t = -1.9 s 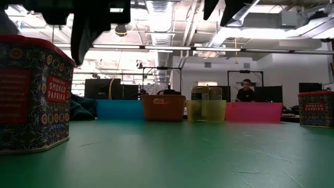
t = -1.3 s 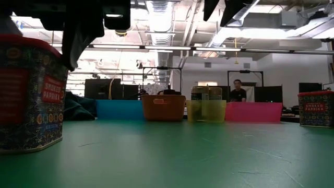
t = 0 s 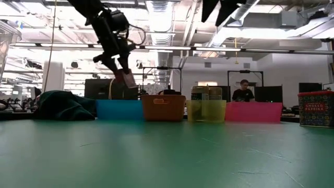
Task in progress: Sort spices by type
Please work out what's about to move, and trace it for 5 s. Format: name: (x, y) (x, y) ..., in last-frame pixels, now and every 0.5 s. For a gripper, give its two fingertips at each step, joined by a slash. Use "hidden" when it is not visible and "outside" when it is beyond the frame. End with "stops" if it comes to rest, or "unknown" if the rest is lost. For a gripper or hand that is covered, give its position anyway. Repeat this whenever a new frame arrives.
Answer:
smoked paprika tin with red lid: (126, 79) (120, 86) (115, 94) (111, 102) (110, 107) stops
smoked paprika tin with red lid: (317, 109) (317, 109) (317, 109) (317, 109) (317, 109) (317, 109) (317, 109) (316, 109) (315, 109) (271, 89) (207, 57)
robot's left gripper: (121, 75)/(128, 73) (114, 89)/(123, 88) (110, 86)/(119, 87) (106, 85)/(118, 87) (108, 74)/(120, 75) (123, 45)/(134, 39) (128, 39)/(138, 32) (128, 39)/(138, 33) (128, 40)/(138, 33) (123, 41)/(133, 34) (123, 41)/(133, 35)
robot's right gripper: (203, 23)/(216, 27) (200, 25)/(212, 28) (199, 25)/(210, 28) (196, 24)/(206, 27) (209, 32)/(218, 35) (258, 65)/(265, 66) (298, 79)/(310, 78) (315, 97)/(328, 94) (317, 106)/(324, 103) (287, 94)/(293, 95) (206, 54)/(213, 62)

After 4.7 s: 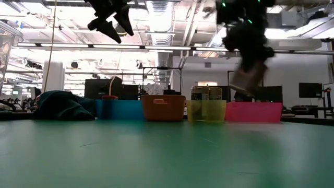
smoked paprika tin with red lid: (248, 78) (180, 43) (173, 29) (172, 26) (172, 25) (173, 26) (169, 29) (153, 47) (137, 64) (135, 73) (137, 81)
robot's left gripper: (122, 41)/(133, 35) (130, 38)/(137, 28) (154, 22)/(156, 8) (165, 27)/(168, 13) (166, 22)/(167, 13) (166, 23)/(167, 13) (162, 28)/(164, 18) (158, 35)/(161, 28) (135, 56)/(142, 56) (122, 61)/(131, 60) (132, 75)/(142, 75)
robot's right gripper: (248, 75)/(256, 79) (182, 38)/(186, 47) (175, 25)/(178, 34) (175, 19)/(176, 29) (173, 14)/(174, 25) (174, 14)/(175, 27) (176, 15)/(178, 30) (192, 11)/(195, 25) (203, 13)/(206, 26) (205, 11)/(206, 25) (213, 1)/(212, 16)

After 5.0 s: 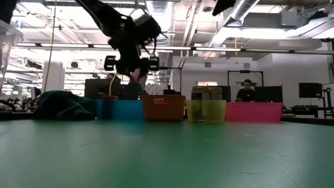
smoked paprika tin with red lid: (137, 81) (130, 96) (130, 96) (131, 99) (132, 105) (132, 106) (134, 107) stops
robot's left gripper: (132, 75)/(142, 75) (126, 89)/(135, 90) (122, 93)/(132, 94) (127, 93)/(136, 93) (131, 102)/(140, 102) (130, 101)/(140, 101) (127, 100)/(143, 101) (128, 100)/(144, 101) (127, 86)/(143, 86) (143, 67)/(158, 63) (171, 28)/(171, 5)
robot's right gripper: (213, 1)/(212, 16) outside/(220, 7) outside/(221, 8) outside/(221, 8) outside/(221, 8) outside/(221, 8) outside/(222, 8) outside/(222, 8) outside/(221, 8) outside/(220, 9) outside/(216, 7)

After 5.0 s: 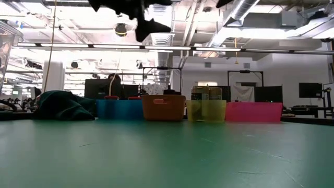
jar of green spice with black lid: hidden hidden hidden hidden hidden hidden (277, 72) (227, 65) (186, 58) (175, 65) (172, 87)
robot's left gripper: (171, 28)/(171, 5) (148, 35)/(143, 8) (139, 23)/outside (138, 22)/(133, 0) (135, 26)/(130, 5) (135, 28)/(130, 8) (132, 33)/(131, 18) (120, 29)/(125, 18) (118, 32)/(127, 21) (124, 26)/(133, 14) (124, 26)/(134, 13)
robot's right gripper: outside/(216, 7) (246, 1)/(249, 26) outside outside/(329, 17) outside outside outside/(306, 87) (231, 67)/(219, 71) (175, 51)/(175, 53) (170, 58)/(172, 60) (168, 79)/(170, 80)

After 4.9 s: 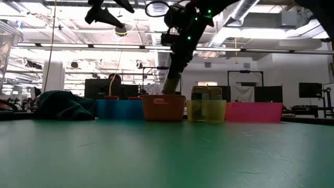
jar of green spice with black lid: (171, 84) (174, 102) stops
robot's left gripper: (124, 25)/(134, 12) (124, 26)/(133, 14) (124, 26)/(133, 14) (124, 26)/(133, 14) (118, 32)/(128, 21) (123, 27)/(130, 17) (125, 26)/(131, 15) (125, 26)/(131, 15) stops
robot's right gripper: (168, 77)/(170, 77) (168, 88)/(172, 88) (168, 86)/(172, 86) (172, 69)/(175, 71) (204, 37)/(203, 45) (275, 6)/(263, 25) outside/(333, 37) outside outside/(330, 71) outside outside

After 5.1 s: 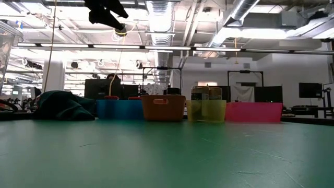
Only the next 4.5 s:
spice jar with dark label: hidden hidden hidden hidden hidden (314, 84) (283, 76) (253, 68) (258, 94) (265, 106)
robot's left gripper: (124, 27)/(128, 17) (120, 31)/(124, 21) (120, 31)/(124, 22) (120, 31)/(124, 22) (120, 31)/(124, 22) (119, 32)/(123, 23) (118, 33)/(122, 24) (119, 32)/(125, 22) stops
robot's right gripper: outside outside outside outside outside (313, 80)/(288, 75) (259, 56)/(255, 53) (246, 68)/(249, 66) (253, 96)/(257, 94) (257, 102)/(262, 99)

